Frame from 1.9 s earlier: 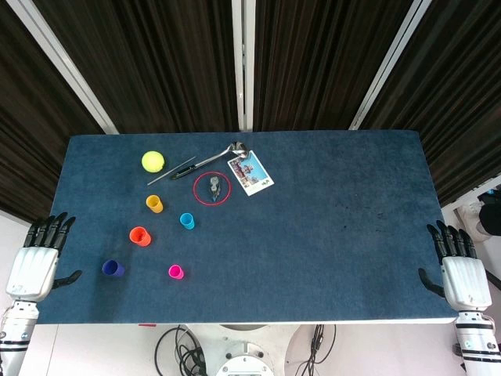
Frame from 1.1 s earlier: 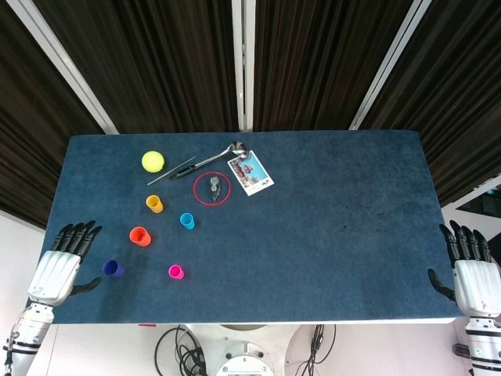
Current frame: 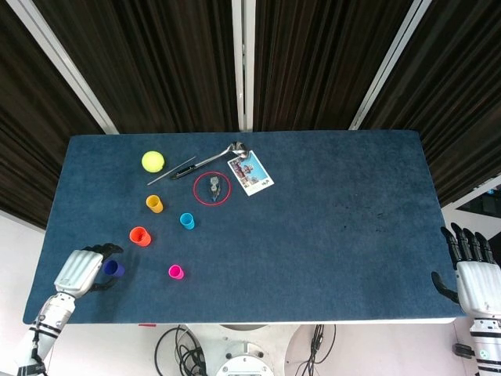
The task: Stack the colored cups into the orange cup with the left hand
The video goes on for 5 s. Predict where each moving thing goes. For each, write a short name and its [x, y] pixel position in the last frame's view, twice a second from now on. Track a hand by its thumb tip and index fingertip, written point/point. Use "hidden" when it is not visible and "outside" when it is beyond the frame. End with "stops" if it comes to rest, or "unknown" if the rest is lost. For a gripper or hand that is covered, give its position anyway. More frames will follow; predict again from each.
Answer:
dark blue cup: [114, 269] [114, 269] [109, 264] [108, 239] [127, 229] [133, 230] [136, 234] stops
left hand: [116, 280]/[122, 251] [119, 277]/[123, 257] [117, 271]/[118, 254] [117, 244]/[117, 229] [135, 235]/[135, 219] [141, 235]/[141, 220] [143, 237]/[145, 217] [141, 228]/[142, 204] [145, 212]/[146, 188] [156, 209]/[158, 184] [159, 211]/[160, 192]
right hand: [434, 273]/[442, 228] [436, 273]/[445, 228] [438, 273]/[449, 228] [440, 272]/[451, 227] [442, 271]/[454, 227] [443, 272]/[454, 227] [444, 272]/[457, 228] stops

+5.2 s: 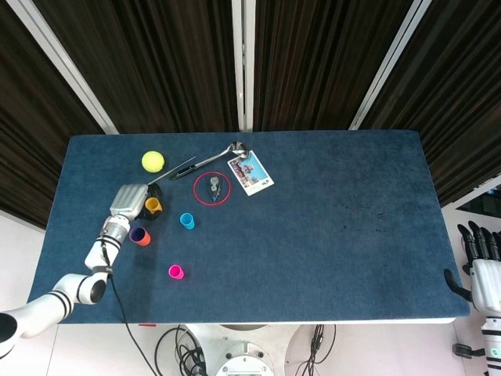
yellow cup: [153, 206] [153, 201] [136, 217] [131, 230] [135, 233] [139, 235] [139, 235] hidden [139, 235] [139, 235] hidden
left hand: [159, 211]/[160, 196] [159, 207]/[160, 191] [143, 224]/[144, 206] [138, 236]/[139, 219] [140, 237]/[142, 217] [146, 234]/[150, 208] [165, 230]/[172, 200] [181, 233]/[190, 206] [186, 233]/[194, 209] [189, 230]/[194, 211] [183, 226]/[186, 211]

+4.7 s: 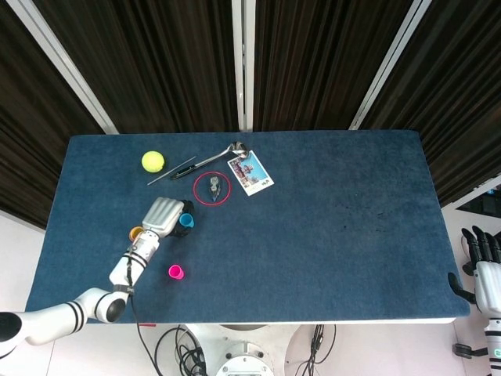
light blue cup: [186, 221] [175, 217] [139, 236] [134, 232] [139, 234] stops
left hand: [189, 228]/[193, 211] [179, 224]/[181, 210] [143, 243]/[145, 228] [138, 239]/[139, 221] [138, 238]/[142, 205] [155, 266]/[167, 234] [171, 281]/[186, 250] [177, 286]/[191, 261] [178, 282]/[189, 264] [179, 279]/[186, 266] [176, 274]/[181, 261]
right hand: [451, 274]/[463, 230] [451, 273]/[464, 228] [439, 273]/[449, 227] [437, 272]/[446, 227] [438, 271]/[447, 227] [441, 270]/[452, 226] [436, 272]/[446, 228] [438, 276]/[447, 230] stops

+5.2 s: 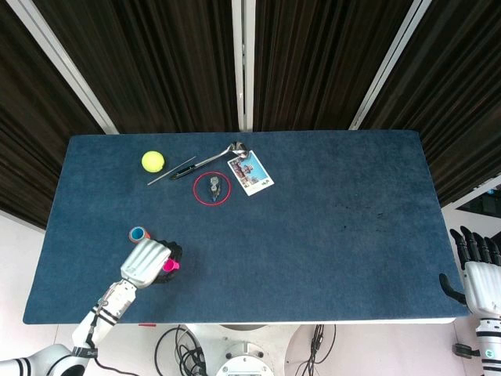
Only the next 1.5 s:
pink cup: [170, 265] [138, 230] [134, 231] [138, 234]
left hand: [175, 270]/[179, 258] [146, 233]/[144, 222] [140, 233]/[139, 216] [141, 234]/[146, 208]

